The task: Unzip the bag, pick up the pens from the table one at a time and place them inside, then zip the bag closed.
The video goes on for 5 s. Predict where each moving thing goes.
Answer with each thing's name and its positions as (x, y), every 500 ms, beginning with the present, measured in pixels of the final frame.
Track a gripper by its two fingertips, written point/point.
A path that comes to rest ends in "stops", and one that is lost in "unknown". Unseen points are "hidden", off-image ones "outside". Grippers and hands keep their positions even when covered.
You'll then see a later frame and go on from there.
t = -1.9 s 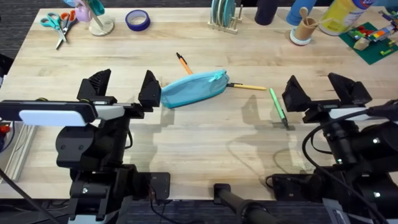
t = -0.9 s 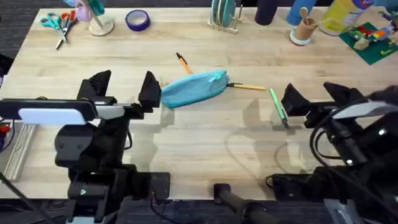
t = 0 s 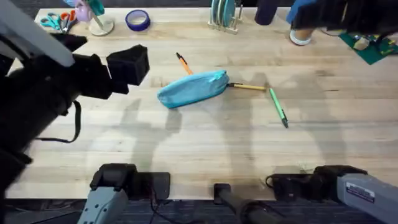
robot's left gripper: (87, 38)/(135, 45) (132, 61)/(165, 89) (135, 59)/(165, 92) (139, 63)/(165, 95) (149, 68)/(167, 94) (161, 75)/(171, 98) (166, 84)/(173, 104) (168, 89)/(171, 100) (169, 93)/(169, 93) stops
robot's right gripper: (295, 24)/(328, 25) (293, 13)/(325, 7) (293, 12)/(325, 4) (293, 10)/(325, 2) (293, 10)/(325, 1) (293, 10)/(325, 2) (293, 11)/(325, 3) (293, 13)/(325, 5) (293, 16)/(324, 8) (292, 21)/(322, 14) (279, 42)/(303, 14)

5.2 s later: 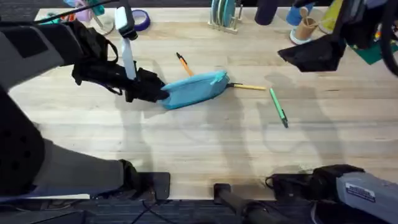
robot's right gripper: (280, 49)/(295, 5) (280, 51)/outside (277, 89)/(269, 41) (273, 90)/(262, 45) (272, 90)/(261, 45) (259, 94)/(244, 56) (238, 93)/(224, 63) (228, 93)/(215, 68) (221, 91)/(212, 75) (217, 82)/(217, 81) (217, 81)/(217, 81)

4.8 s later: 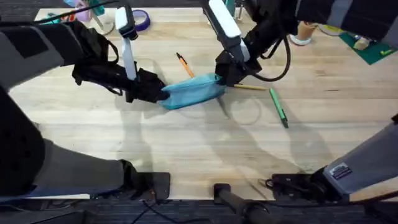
robot's left gripper: (170, 93)/(170, 93) (170, 93)/(170, 93) (169, 93)/(169, 93) (169, 93)/(169, 93) (169, 93)/(169, 93) (169, 93)/(169, 93) (169, 93)/(169, 93) (170, 92)/(170, 93) (169, 92)/(169, 92) (166, 83)/(173, 103) (165, 82)/(171, 101)
robot's right gripper: (217, 81)/(217, 81) (217, 79)/(217, 79) (218, 72)/(218, 72) (217, 72)/(217, 72) (204, 77)/(204, 77) (181, 87)/(181, 87) (161, 92)/(161, 92) (168, 106)/(155, 82) (170, 106)/(153, 75) (184, 84)/(173, 51) (193, 77)/(186, 44)

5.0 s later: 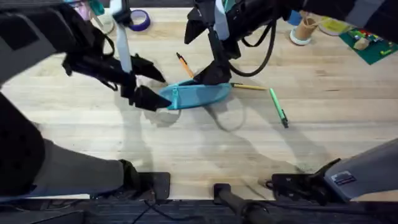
robot's left gripper: (165, 82)/(171, 101) (155, 71)/(163, 92) (131, 63)/(155, 90) (126, 68)/(156, 90) stops
robot's right gripper: (193, 77)/(186, 44) (196, 75)/(189, 41) (198, 71)/(193, 38) (201, 74)/(196, 42) (210, 58)/(209, 23) (215, 44)/(215, 44) (205, 61)/(205, 61) (205, 67)/(204, 67) (205, 74)/(205, 74) (204, 82)/(204, 81) (203, 89)/(203, 89)

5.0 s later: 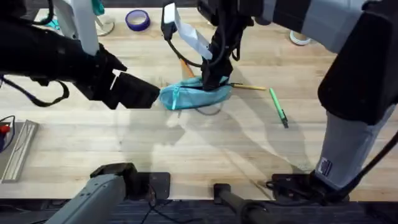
robot's right gripper: (203, 89)/(203, 89) (205, 100)/(201, 79) (204, 100)/(201, 79) (204, 95)/(208, 76) (226, 62)/(240, 43) (259, 41)/(287, 27) (272, 46)/(292, 20) (272, 46)/(282, 14) (261, 70)/(261, 45) (253, 91)/(254, 69) (248, 101)/(247, 79)

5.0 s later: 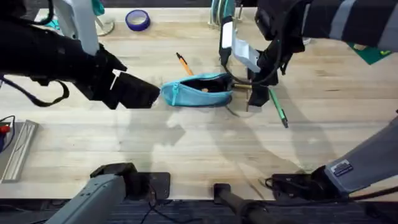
yellow pen: (246, 86) (247, 88) (251, 95) (254, 80) (251, 71) (243, 75) (235, 79) (224, 85) (211, 87) (204, 88) (205, 89)
robot's right gripper: (248, 101)/(247, 79) (244, 94)/(244, 88) (245, 96)/(245, 96) (250, 78)/(250, 78) (255, 61)/(255, 61) (249, 72)/(249, 72) (234, 80)/(234, 79) (223, 87)/(223, 86) (205, 84)/(205, 84) (201, 89)/(201, 89) (207, 99)/(200, 75)

